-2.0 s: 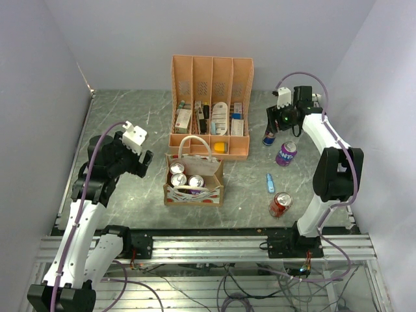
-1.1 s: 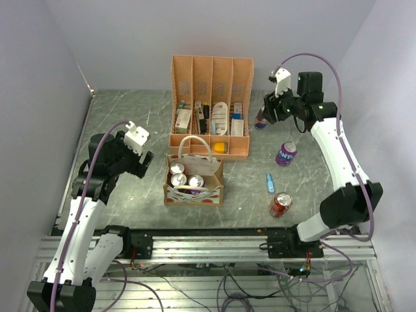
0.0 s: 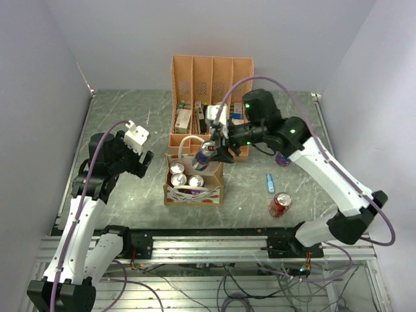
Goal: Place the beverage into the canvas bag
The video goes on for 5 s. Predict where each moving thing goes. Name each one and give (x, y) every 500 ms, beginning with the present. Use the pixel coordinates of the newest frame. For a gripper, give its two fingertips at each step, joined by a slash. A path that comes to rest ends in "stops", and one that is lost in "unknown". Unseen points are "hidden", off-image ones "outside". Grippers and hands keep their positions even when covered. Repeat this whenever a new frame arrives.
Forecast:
slim blue and silver Red Bull can: (203, 156) (193, 162) (193, 163) (193, 167) (193, 170) stops
robot's right gripper: (207, 158)/(208, 143) (195, 162)/(196, 148) (193, 160)/(195, 148) (192, 167)/(194, 155) (191, 170)/(194, 158) (191, 171)/(194, 160) (191, 173)/(194, 162) (191, 173)/(193, 162) (191, 174)/(194, 160) (190, 174)/(193, 156) (188, 178)/(190, 158)

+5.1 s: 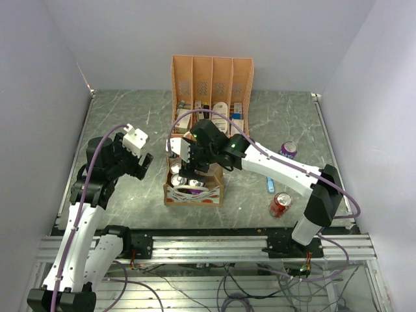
purple Fanta can: (286, 154) (286, 154) (286, 154) (286, 154) (286, 154) (286, 154) (286, 154) (286, 155) (281, 153) (251, 156) (221, 158)
robot's left gripper: (133, 148)/(151, 161) (132, 148)/(150, 161) (131, 147)/(150, 160) (132, 148)/(150, 161) (132, 148)/(151, 162) (133, 149)/(151, 163) (133, 149)/(151, 163) (133, 150)/(151, 164) (133, 148)/(151, 162) (135, 148)/(151, 161) (150, 153)/(159, 168)
robot's right gripper: (188, 178)/(189, 157) (199, 165)/(203, 143) (247, 134)/(260, 116) (282, 127)/(302, 117) (290, 143)/(309, 138) (283, 153)/(301, 149) (282, 151)/(296, 147) (282, 151)/(294, 148) (284, 144)/(296, 140) (251, 129)/(260, 117) (221, 157)/(222, 140)

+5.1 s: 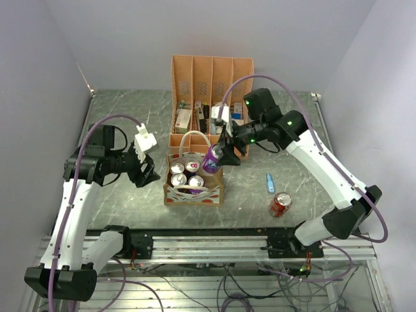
purple Fanta can: (213, 159) (208, 168) (212, 167) (213, 167) (211, 171) (210, 173) (209, 175) stops
robot's left gripper: (154, 161)/(161, 177) (173, 178)/(174, 192) (180, 189)/(179, 196) (180, 196)/(180, 197) (178, 196)/(178, 197) stops
robot's right gripper: (216, 163)/(217, 146) (207, 174)/(207, 159) (214, 173)/(216, 157) (214, 169)/(217, 154) (210, 174)/(213, 160) (208, 175)/(211, 161) (207, 177)/(211, 163) (207, 179)/(211, 165) (208, 179)/(211, 163) (207, 176)/(211, 159) (206, 170)/(209, 151)

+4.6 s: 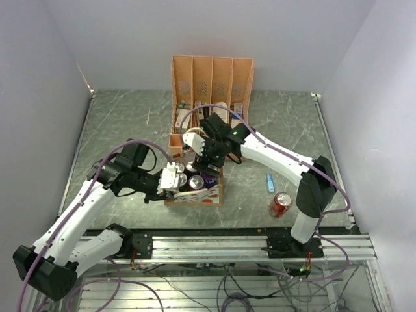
red cola can: (280, 205) (280, 205) (280, 205) (280, 205) (280, 205) (280, 205) (280, 205) (280, 205) (272, 189) (258, 160) (226, 163)
robot's left gripper: (176, 198)/(176, 199) (175, 198)/(175, 198) (175, 195)/(174, 197) (173, 187)/(173, 195) (172, 185)/(172, 194) (171, 184)/(171, 193) (171, 183)/(171, 192) (170, 183)/(170, 192) (169, 184)/(170, 194) (168, 181)/(168, 198) (167, 179)/(168, 197)
robot's right gripper: (207, 175)/(211, 158) (207, 168)/(210, 149) (228, 161)/(234, 141) (267, 176)/(278, 157) (276, 201)/(289, 182) (278, 208)/(291, 190) (279, 210)/(289, 192) (280, 210)/(287, 194) (277, 198)/(282, 183) (265, 166)/(271, 150) (234, 167)/(236, 150)

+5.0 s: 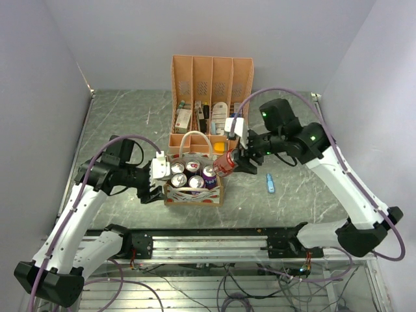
red cola can: (226, 163) (210, 171) (211, 176) (214, 179) (213, 179) (212, 178) (211, 178) (212, 179) (214, 180) (214, 181) (212, 183)
robot's left gripper: (167, 179)/(168, 197) (164, 180)/(166, 199) (163, 181)/(165, 200) (163, 181)/(165, 199) (172, 174)/(172, 192) (181, 154)/(182, 173) (182, 153)/(185, 166) (196, 164)/(198, 173) (204, 173)/(205, 180) (205, 175)/(205, 182) (203, 180)/(202, 188)
robot's right gripper: (233, 168)/(236, 150) (216, 175)/(216, 158) (216, 179)/(216, 162) (221, 182)/(221, 165) (218, 181)/(218, 164) (217, 179)/(218, 162) (217, 181)/(217, 163) (217, 181)/(216, 164) (218, 181)/(218, 164) (217, 183)/(216, 165) (214, 186)/(213, 170)

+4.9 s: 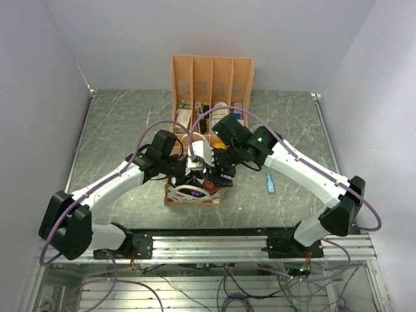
robot's left gripper: (204, 179)/(203, 187) (199, 181)/(198, 191) (194, 181)/(194, 192) (195, 168)/(193, 181) (190, 167)/(189, 181) (178, 175)/(176, 191) (167, 169)/(167, 185) (165, 169)/(165, 185) (164, 168)/(165, 185) (164, 169)/(165, 186) (168, 181)/(166, 200)
robot's right gripper: (214, 186)/(213, 169) (211, 187)/(210, 171) (210, 186)/(208, 169) (219, 184)/(220, 167) (218, 187)/(219, 172) (215, 189)/(215, 174) (214, 190)/(213, 175) (213, 193)/(213, 178) (213, 194)/(213, 177) (215, 193)/(215, 172) (218, 183)/(219, 161)

